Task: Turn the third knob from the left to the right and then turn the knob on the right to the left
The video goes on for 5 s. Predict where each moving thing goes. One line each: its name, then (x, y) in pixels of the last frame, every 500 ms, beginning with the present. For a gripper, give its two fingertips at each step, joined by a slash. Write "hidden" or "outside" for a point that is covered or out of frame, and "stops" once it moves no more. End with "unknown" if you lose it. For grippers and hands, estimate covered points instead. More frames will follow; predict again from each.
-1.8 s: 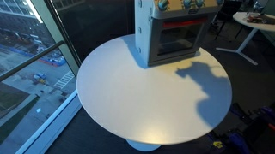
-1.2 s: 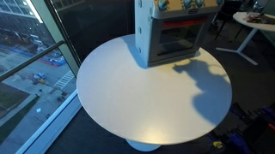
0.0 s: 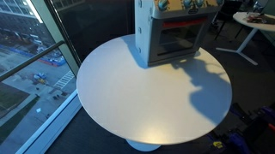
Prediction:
robot gripper: (194, 6)/(209, 4) (194, 6)/(209, 4) (195, 5)/(207, 4) (196, 4)/(204, 3) (196, 4)/(204, 3) (196, 3)/(203, 3) (197, 2)/(203, 4) (197, 1)/(202, 5) (196, 0)/(204, 6) outside outside

